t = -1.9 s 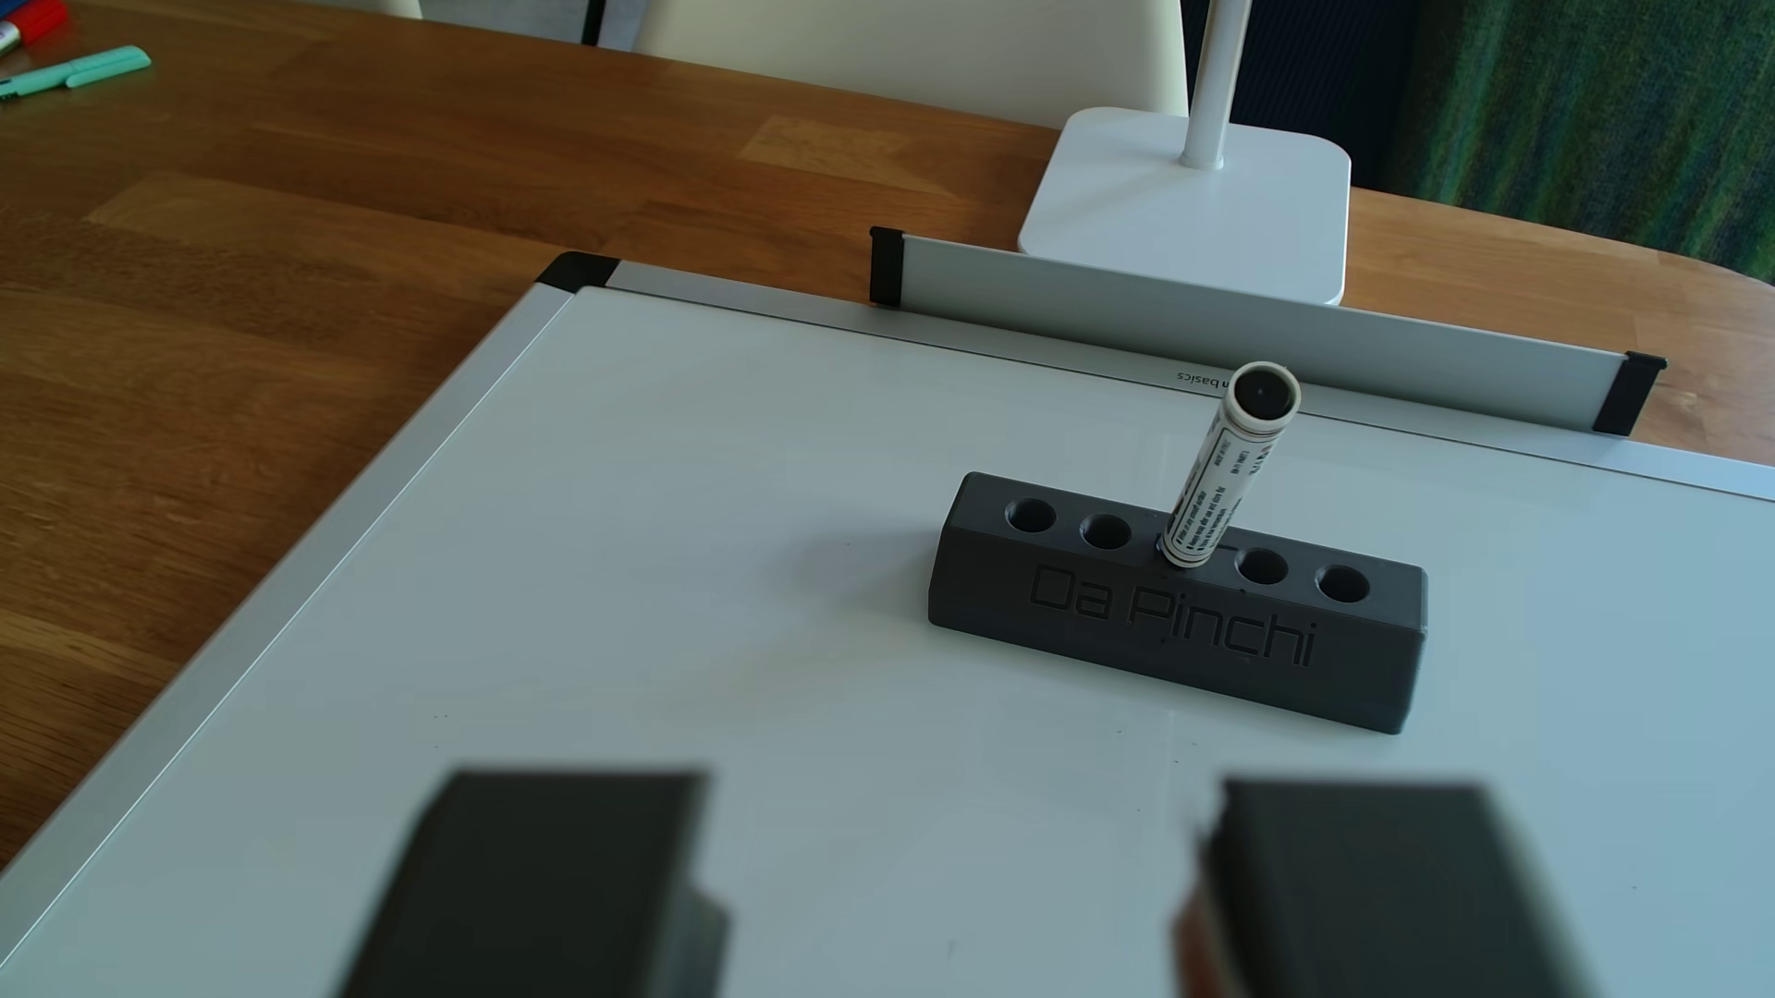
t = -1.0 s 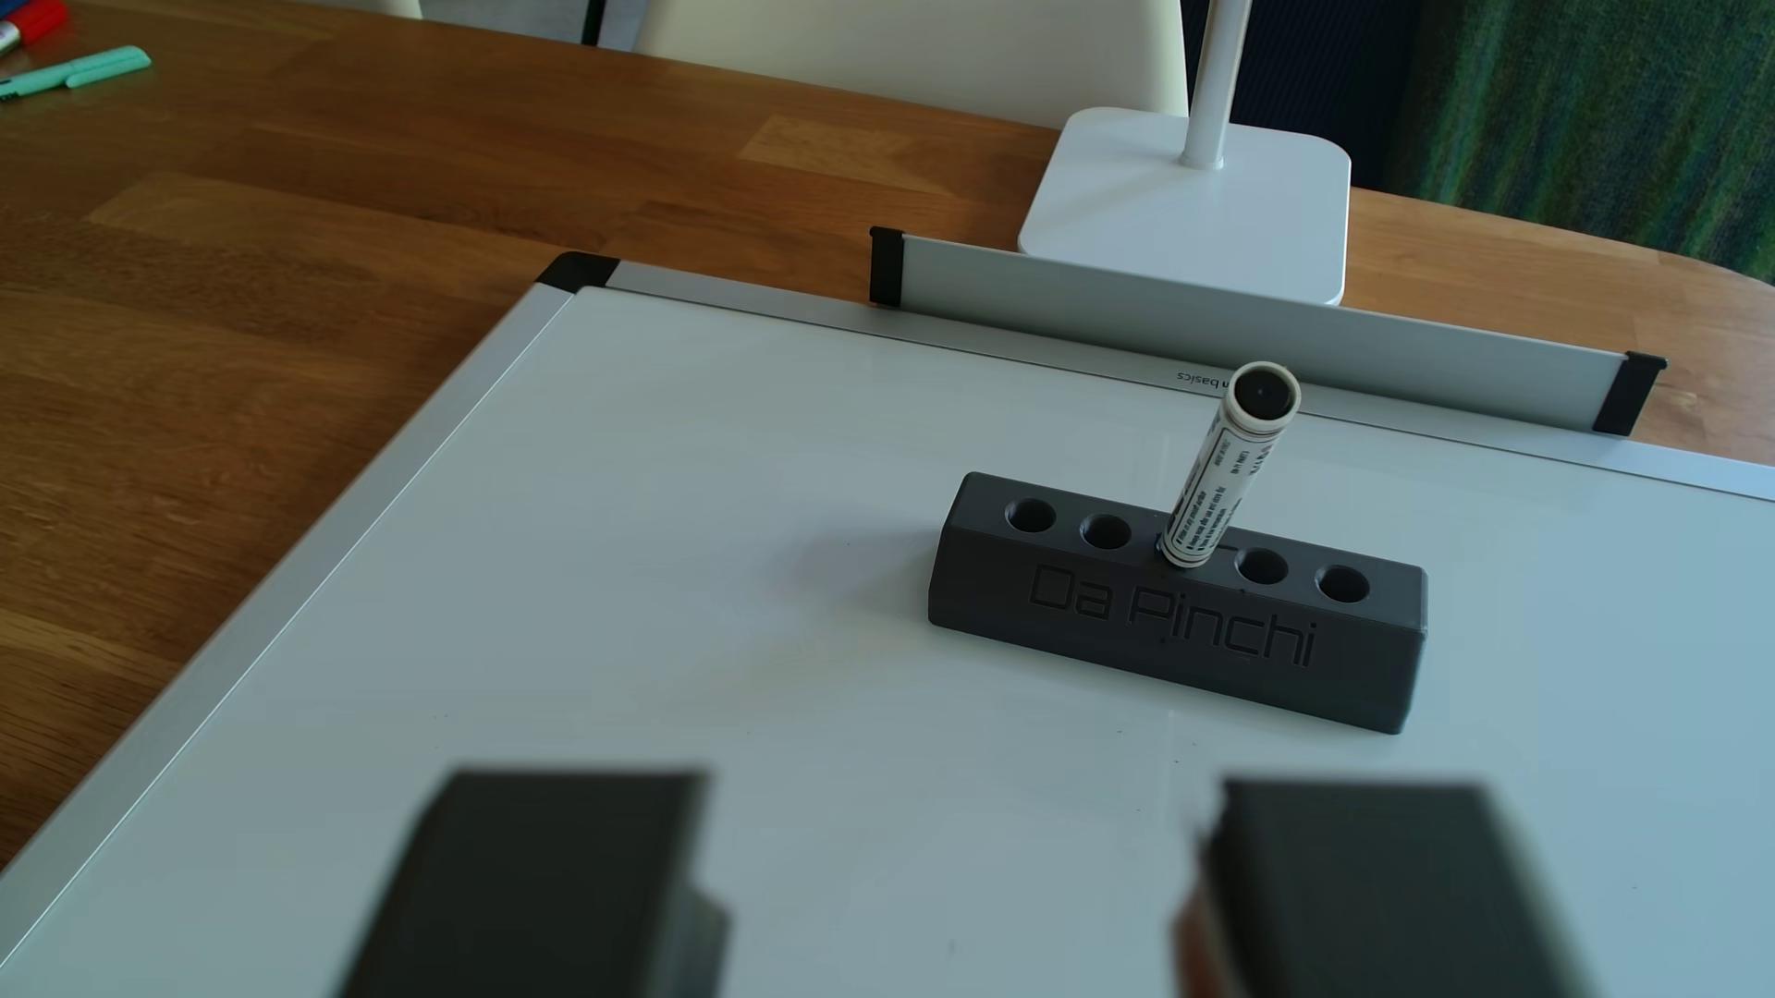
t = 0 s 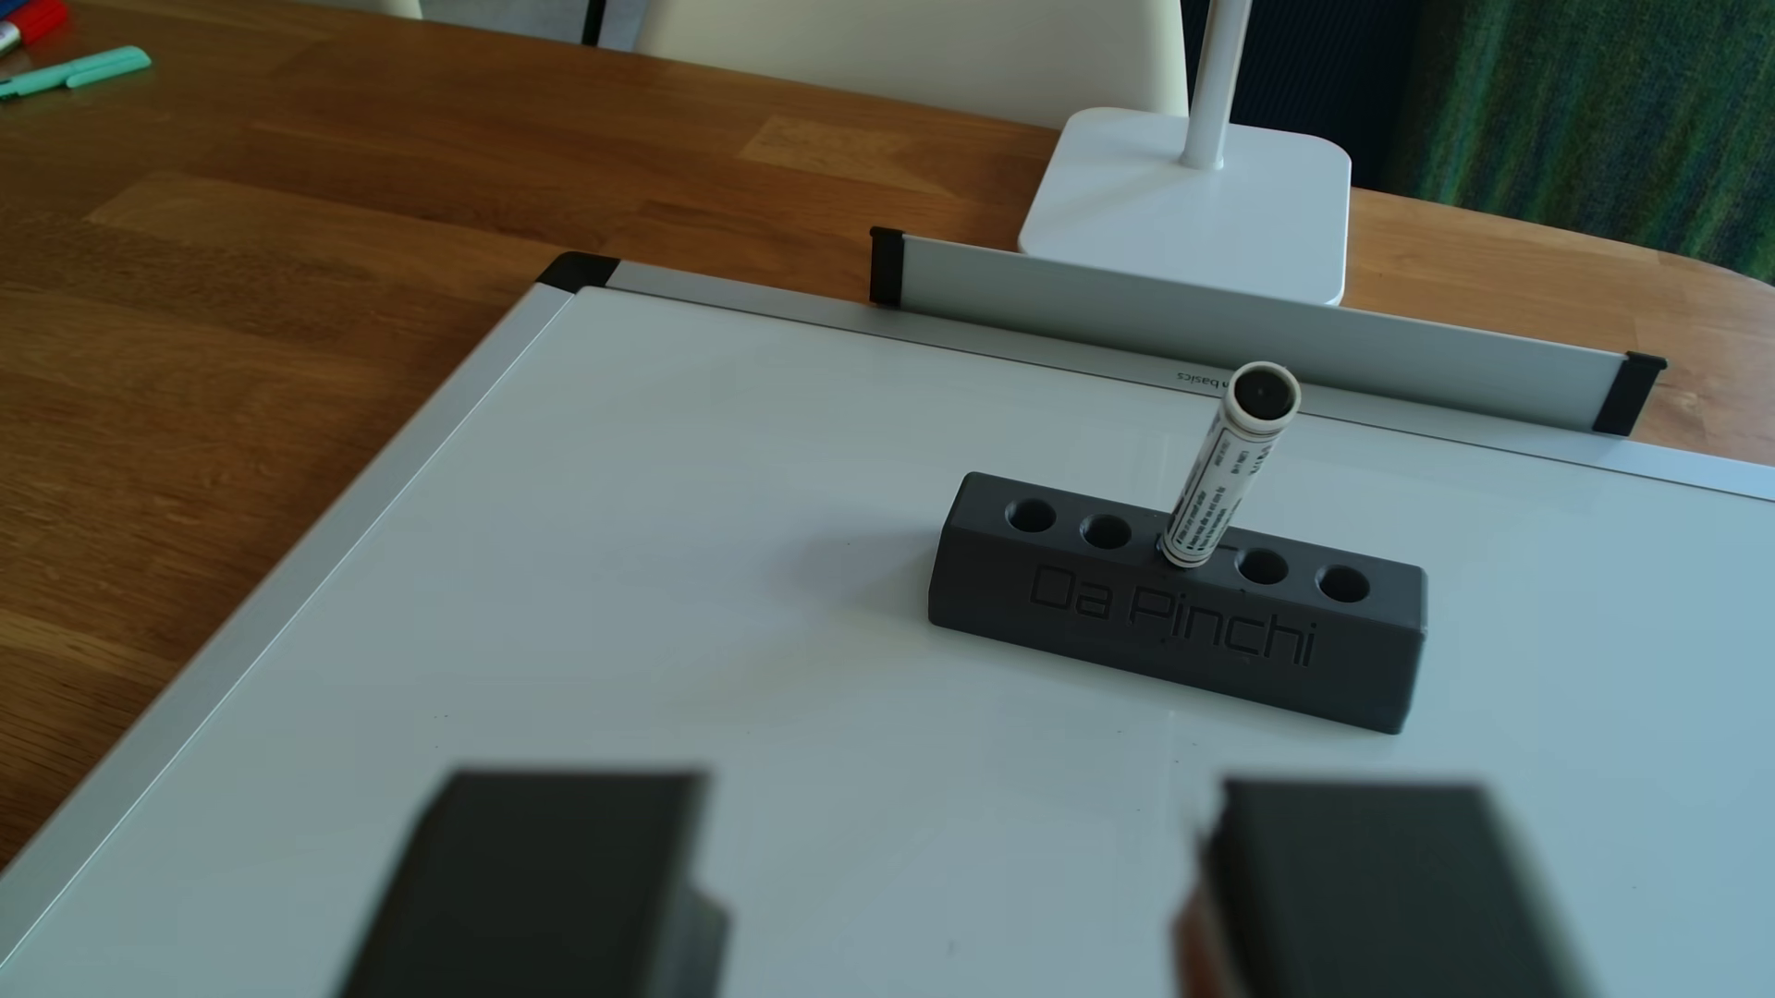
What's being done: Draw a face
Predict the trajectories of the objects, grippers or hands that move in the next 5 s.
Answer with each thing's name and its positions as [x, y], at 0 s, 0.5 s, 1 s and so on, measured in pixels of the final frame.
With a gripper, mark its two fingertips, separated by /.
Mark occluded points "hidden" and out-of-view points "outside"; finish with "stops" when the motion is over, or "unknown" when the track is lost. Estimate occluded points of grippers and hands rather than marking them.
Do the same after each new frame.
whiteboard marker: [1226, 474] [1234, 474] [1170, 463] [1120, 726] [1082, 723] [1043, 719] [1004, 715] [918, 688] [851, 660] [873, 622] [920, 588]

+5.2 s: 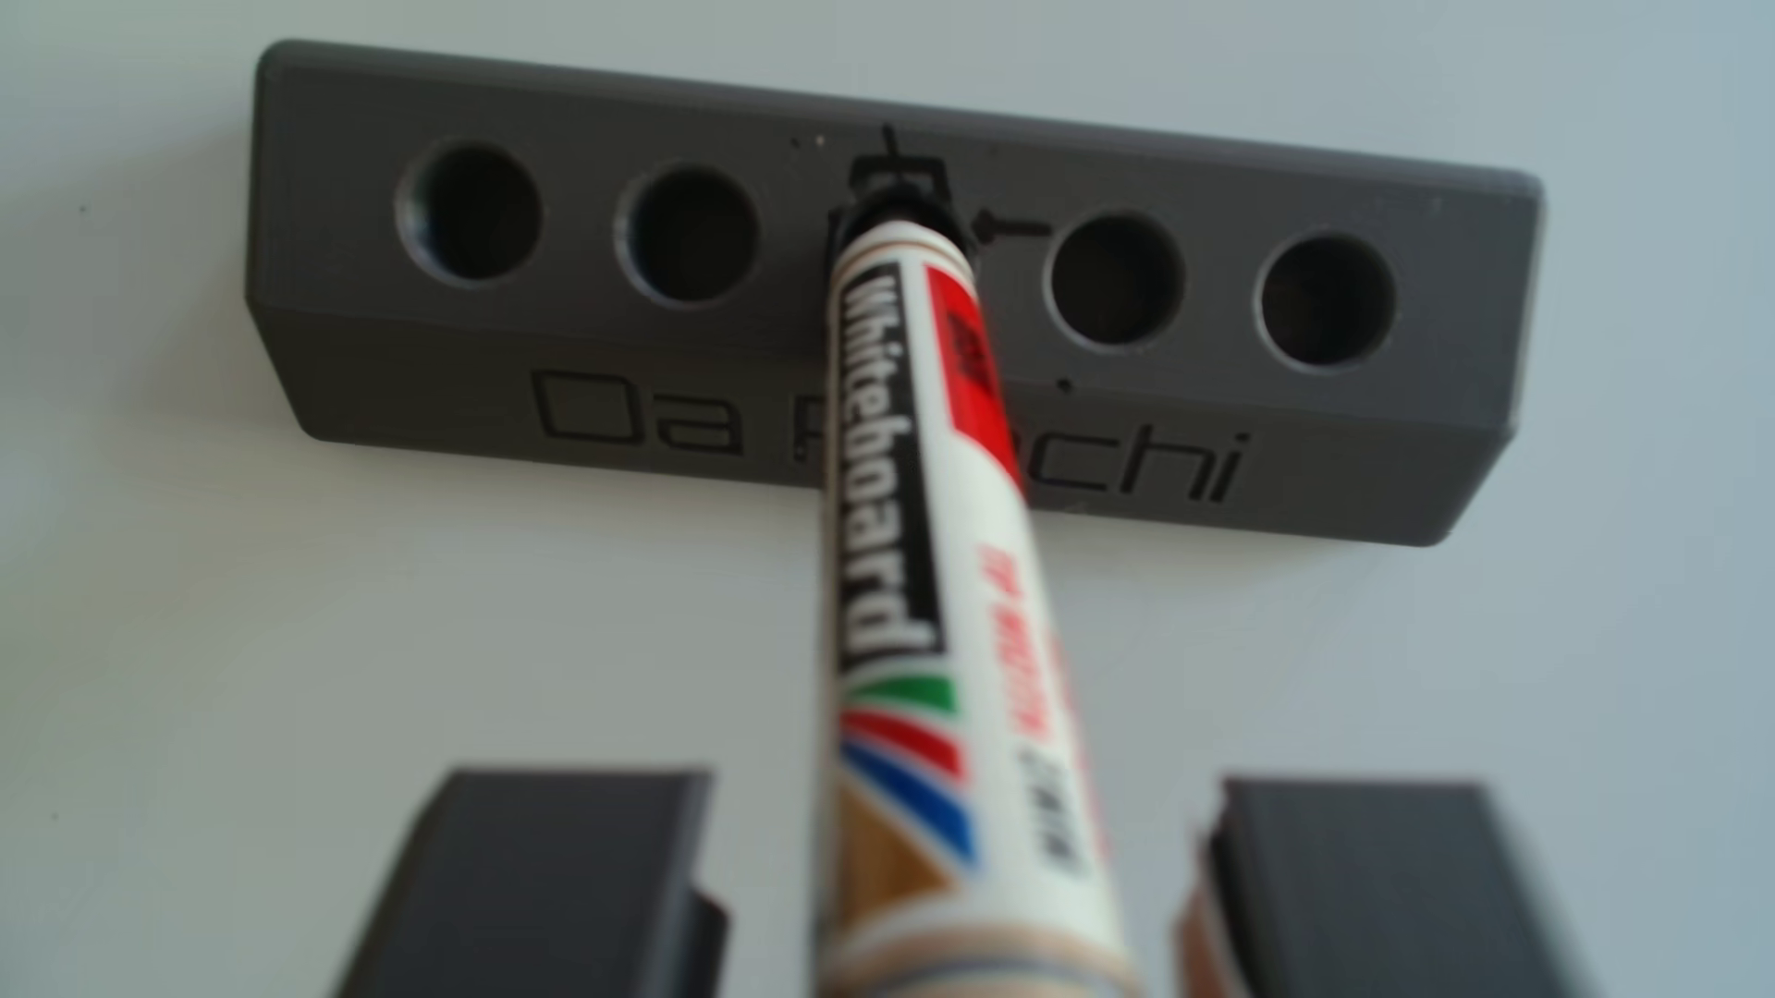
black two-finger gripper: [704, 779]/[1223, 787] [709, 779]/[1216, 786] [736, 779]/[1188, 783] [777, 779]/[1148, 781] [807, 779]/[1118, 779] stops

